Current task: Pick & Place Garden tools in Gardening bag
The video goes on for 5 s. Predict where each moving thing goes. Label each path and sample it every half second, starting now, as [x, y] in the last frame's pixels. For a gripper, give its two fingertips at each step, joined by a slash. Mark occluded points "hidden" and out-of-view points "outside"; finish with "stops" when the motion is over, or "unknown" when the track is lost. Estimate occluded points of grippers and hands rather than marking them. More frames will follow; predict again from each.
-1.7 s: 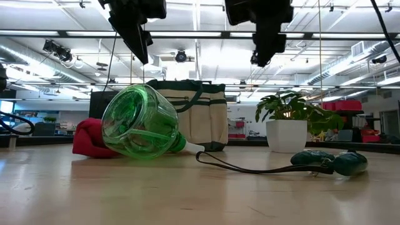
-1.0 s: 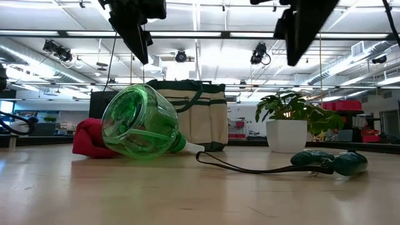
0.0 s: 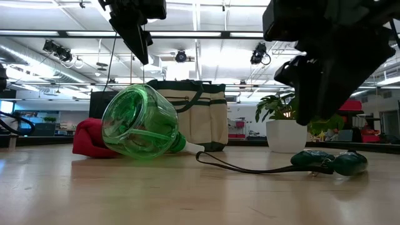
green-handled pruning shears: [329, 162] [329, 162] [329, 162] [329, 162] [329, 162] [329, 162] [328, 163] [329, 161] [319, 145] [289, 106] [252, 66]
robot's right gripper: [323, 116]/[303, 122] [323, 127]/[300, 131] [321, 138]/[297, 139] [324, 153]/[299, 152] [322, 157]/[298, 156] [322, 157]/[298, 156] [321, 160]/[298, 158] [311, 166]/[299, 164] [301, 161]/[298, 161] [257, 103]/[256, 103] [231, 61]/[231, 62]

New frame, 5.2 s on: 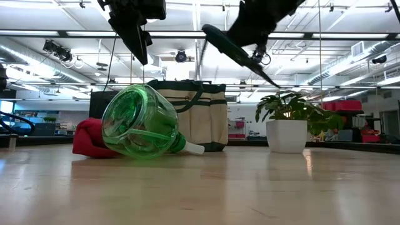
green-handled pruning shears: [236, 53] [215, 34] [206, 38] [198, 43] [193, 50] [191, 46] [191, 63] [190, 82] [190, 88] hidden hidden
robot's right gripper: [220, 47]/[220, 48] [207, 25]/[207, 26] [203, 22]/[204, 23] [193, 32]/[194, 32] [188, 42]/[189, 43] [187, 36]/[188, 37] [188, 55]/[188, 56] [182, 77]/[183, 77] [183, 81]/[184, 82] [184, 83]/[185, 84] [182, 82]/[187, 85]

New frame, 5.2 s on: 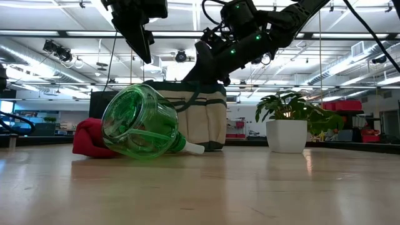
robot's left gripper: [149, 63]/[145, 56] [147, 64]/[142, 57] [131, 64]/[125, 56] [100, 47]/[85, 34] [66, 19]/outside [36, 49]/outside outside outside outside outside outside
robot's right gripper: [182, 82]/[187, 85] [172, 65]/[177, 69] [171, 45]/[174, 51] [174, 50]/[177, 56] stops

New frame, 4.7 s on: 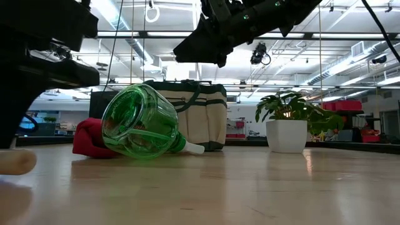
wooden-handled hand rake: [11, 162] [16, 160] [43, 105] [70, 50] [103, 19] [146, 24] [173, 34] [189, 52] [187, 67] [180, 80] [178, 81]
robot's left gripper: outside outside [26, 127]/[10, 129] [79, 30]/[73, 27] [128, 8]/[126, 7] [162, 19]/[162, 18] [182, 21]/[182, 19] [198, 45]/[199, 43] [201, 65]/[201, 63] [188, 77]/[189, 75] [185, 79]/[185, 78]
robot's right gripper: [175, 51]/[178, 58] [175, 51]/[178, 58] [175, 51]/[178, 58] [177, 56]/[180, 63] [180, 54]/[182, 61] [200, 48]/[201, 55] [215, 40]/[216, 46] stops

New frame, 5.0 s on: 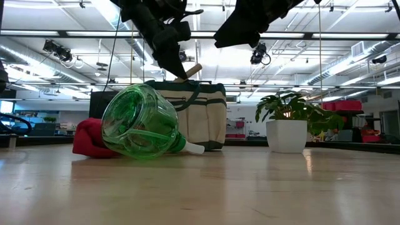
robot's left gripper: [185, 79]/[185, 78] [185, 78]/[186, 77] [185, 79]/[185, 77] [185, 78]/[186, 76] [173, 74]/[173, 71] [166, 71]/[164, 66] [166, 71]/[164, 66] [166, 71]/[164, 66] [168, 69]/[168, 62] [171, 55]/[175, 45] [170, 75]/[177, 66]
robot's right gripper: [215, 38]/[216, 45] [215, 38]/[216, 44] [215, 38]/[216, 45] [215, 38]/[216, 45] [218, 38]/[218, 46] [210, 79]/[209, 83] [203, 124]/[202, 122] [206, 132]/[206, 130] [211, 142]/[212, 138] [237, 134]/[238, 129] [244, 107]/[246, 104]

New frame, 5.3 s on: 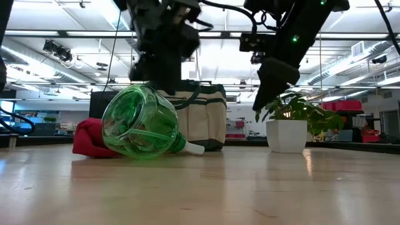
clear green spray bottle: [146, 124] [146, 124] [146, 124] [144, 124] [139, 123] [136, 123] [136, 123] [136, 123] [134, 123] [122, 125] [112, 126]
red gardening gloves: [100, 139] [100, 139] [100, 139] [100, 139] [99, 139] [98, 139] [98, 139] [98, 139] [96, 139] [88, 139] [81, 139]
robot's left gripper: [173, 95]/[180, 87] [177, 110]/[184, 103] [179, 110]/[187, 103] [176, 124]/[183, 118] [172, 125]/[179, 119] [158, 116]/[165, 113] [156, 116]/[168, 110] [154, 128]/[169, 121] [152, 137]/[167, 131] [146, 158]/[158, 155] [149, 157]/[158, 154]
robot's right gripper: [254, 110]/[255, 106] [268, 109]/[268, 103] [275, 92]/[276, 88] stops

